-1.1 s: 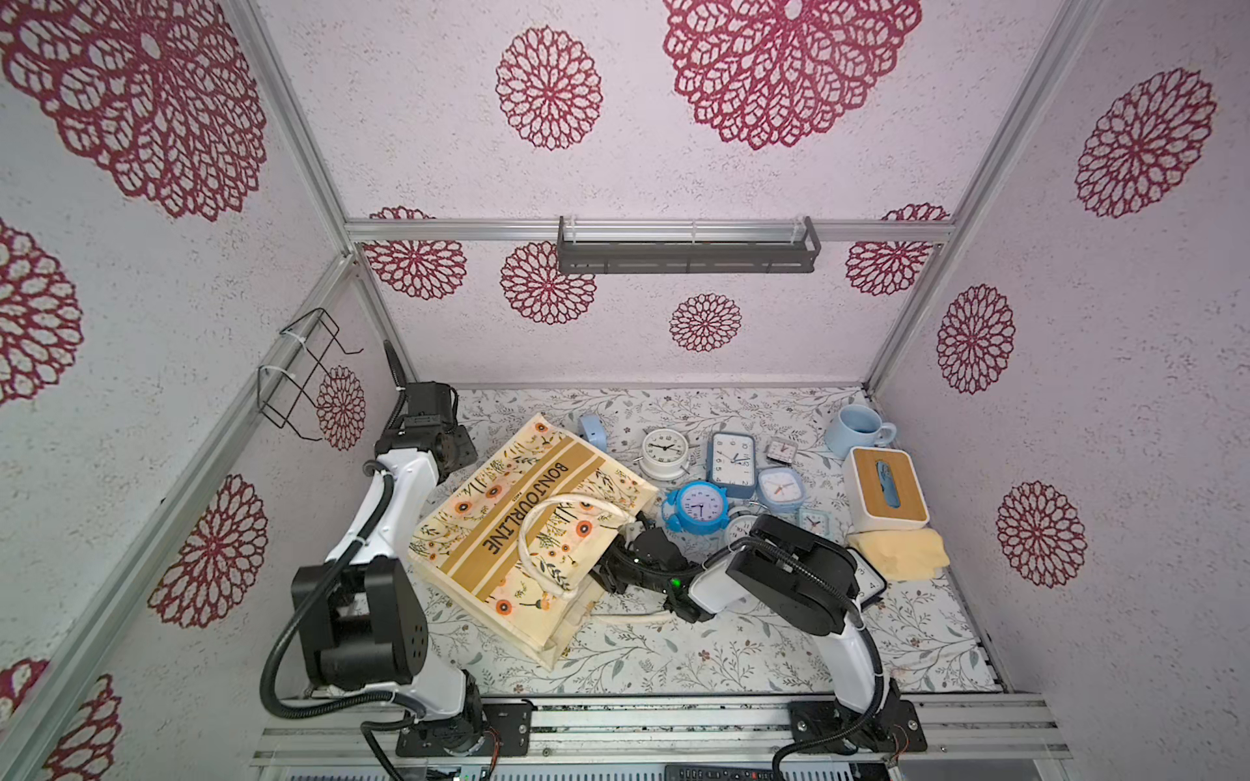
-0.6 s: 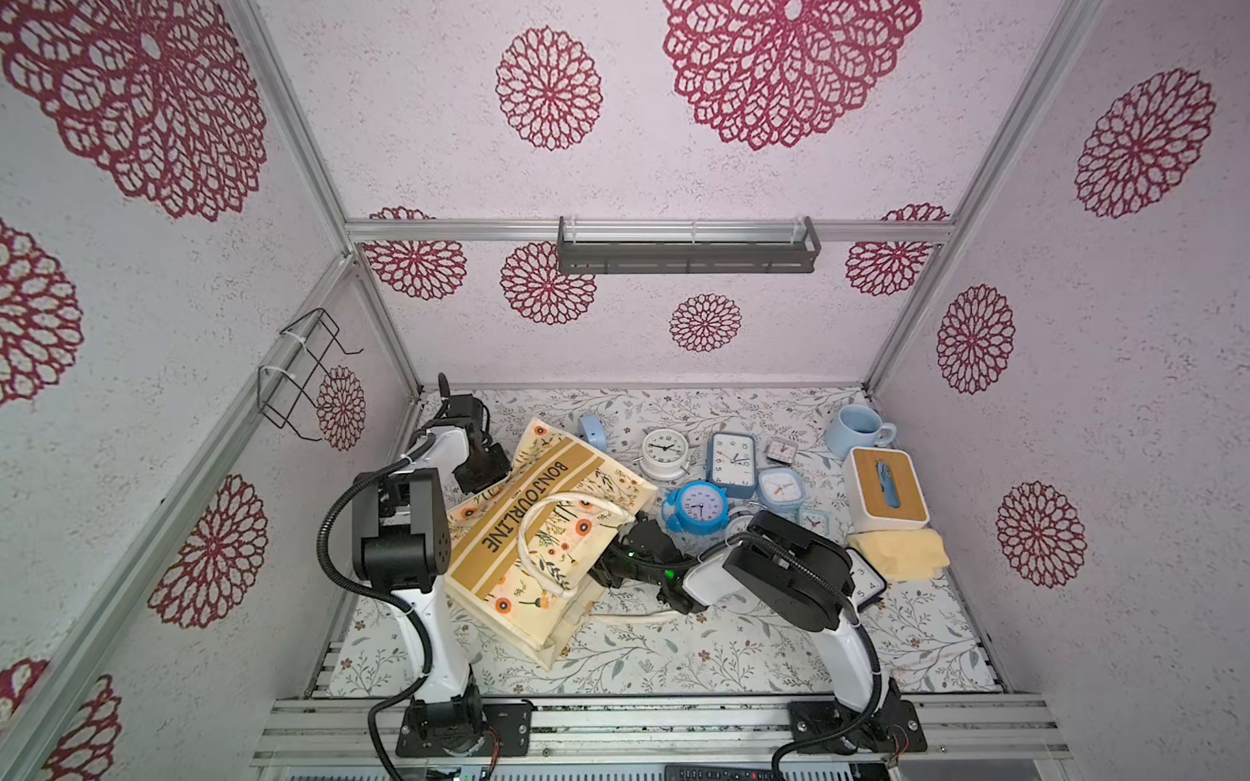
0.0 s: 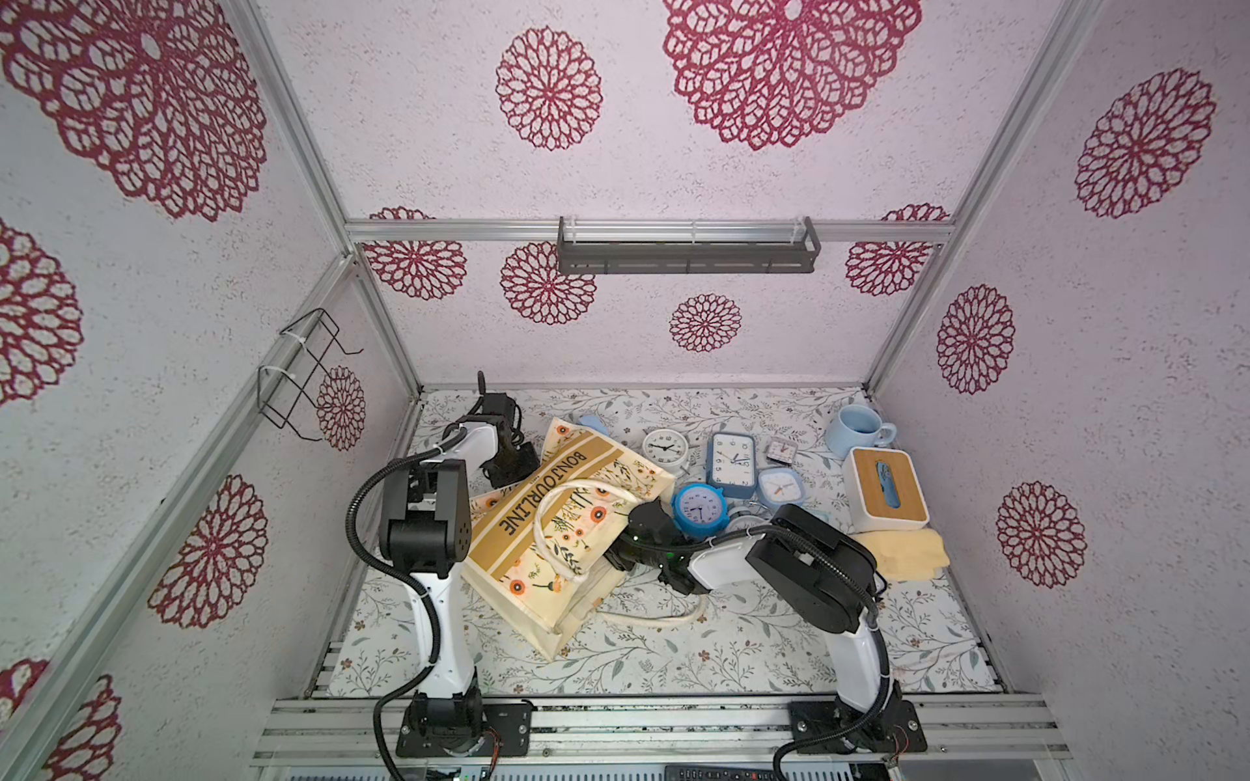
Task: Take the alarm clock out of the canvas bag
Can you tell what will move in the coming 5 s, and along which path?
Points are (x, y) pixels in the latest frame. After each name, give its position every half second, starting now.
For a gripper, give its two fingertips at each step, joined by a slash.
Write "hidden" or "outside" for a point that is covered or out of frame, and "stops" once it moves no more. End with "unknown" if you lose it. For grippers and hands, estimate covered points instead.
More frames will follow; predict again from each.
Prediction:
cream floral canvas bag: (557, 531) (557, 531) (555, 533) (563, 542) (553, 541) (557, 527) (545, 528) (539, 530) (522, 523) (484, 504) (479, 504)
robot's left gripper: (529, 482)/(533, 480) (534, 484)/(536, 483) (537, 483)/(537, 483) (539, 489)/(539, 489) (473, 472)/(475, 470) (490, 474)/(520, 463) (521, 462)/(556, 452) (517, 497)/(544, 493) (522, 477)/(522, 477) (460, 448)/(460, 448) (435, 439)/(435, 439)
robot's right gripper: (580, 524)/(596, 542) (567, 501)/(582, 517) (544, 500)/(556, 515) (553, 510)/(561, 520) (584, 534)/(598, 543) (538, 483)/(555, 486) (532, 499)/(550, 501) (527, 497)/(545, 498) (553, 505)/(572, 506) (675, 530)/(690, 531) (708, 589)/(725, 596)

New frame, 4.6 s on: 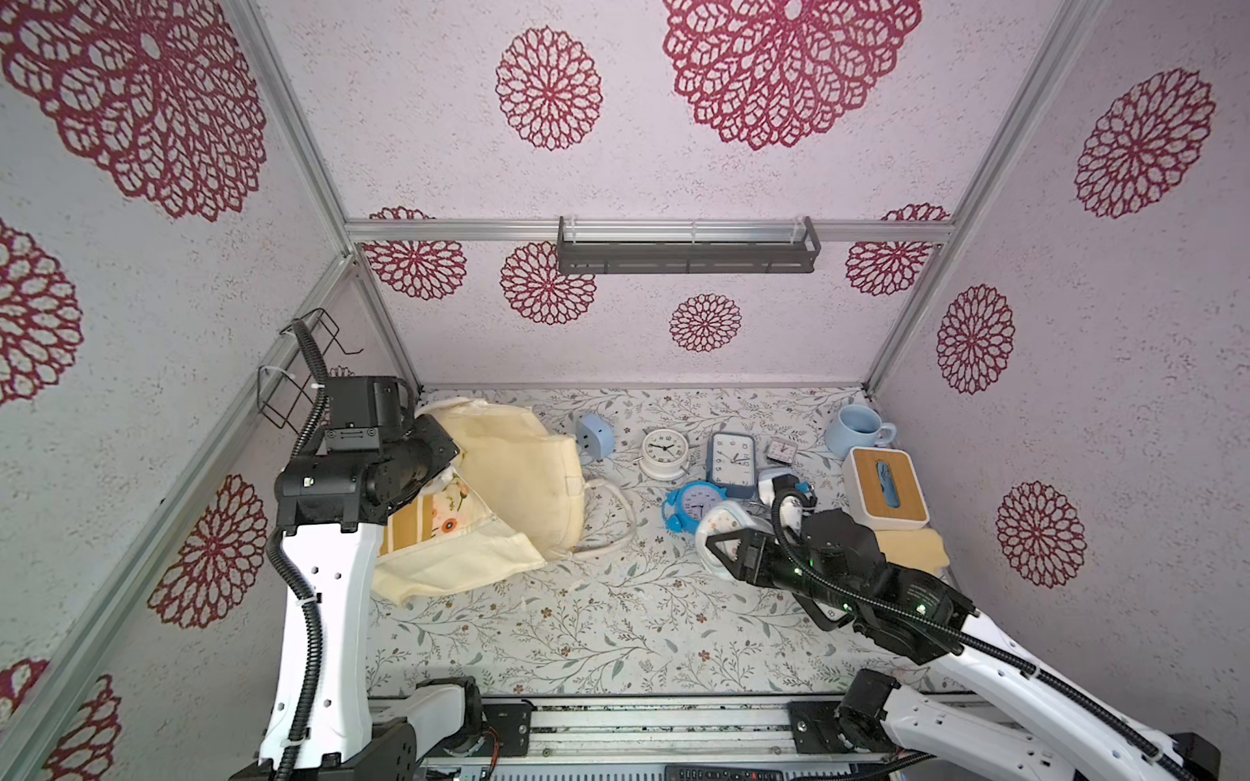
cream floral canvas bag: (476, 500) (480, 505) (488, 513) (501, 527) (513, 528) (524, 512) (558, 503) (584, 518) (611, 523) stops
small round white alarm clock: (725, 537) (708, 558) (697, 570) stops
robot's left gripper: (443, 448)/(443, 448) (438, 439)/(438, 439) (461, 444)/(461, 444) (475, 457)/(475, 457) (481, 462)/(481, 462) (481, 462)/(481, 462) (491, 484)/(491, 484) (491, 512)/(503, 495) (433, 482)/(465, 453) (385, 501)/(431, 471) (419, 500)/(464, 480)
robot's right gripper: (702, 543)/(718, 546) (699, 582)/(716, 589) (690, 568)/(721, 583) (664, 503)/(694, 512) (609, 532)/(637, 540) (592, 514)/(593, 515) (619, 482)/(620, 482) (641, 486)/(644, 486) (657, 463)/(709, 458) (809, 452)/(870, 457) (790, 512)/(841, 513)

